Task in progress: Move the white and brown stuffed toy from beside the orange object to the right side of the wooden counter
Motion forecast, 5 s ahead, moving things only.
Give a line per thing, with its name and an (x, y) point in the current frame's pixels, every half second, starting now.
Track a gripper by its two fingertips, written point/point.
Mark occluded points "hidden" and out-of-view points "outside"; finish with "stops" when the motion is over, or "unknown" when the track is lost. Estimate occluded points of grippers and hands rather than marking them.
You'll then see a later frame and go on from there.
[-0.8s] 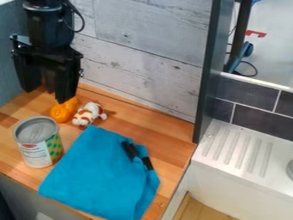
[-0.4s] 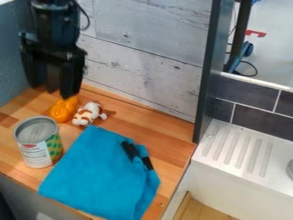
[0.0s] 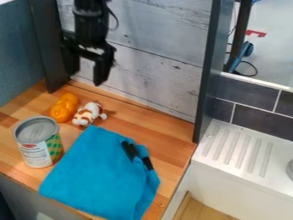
white and brown stuffed toy: (89, 114) (89, 114) (90, 114) (90, 114) (88, 107) (103, 96) (128, 98) (148, 120) (160, 132) (163, 134) (165, 136)
black robot gripper: (72, 75)/(97, 85) (88, 96)/(111, 106) (85, 106)/(107, 115) (82, 111)/(101, 118) (80, 104)/(95, 110) (96, 93)/(110, 99) (121, 95)/(134, 101) (140, 116)/(153, 122) (149, 126)/(164, 132) (130, 104)/(152, 111) (92, 86)/(119, 94)

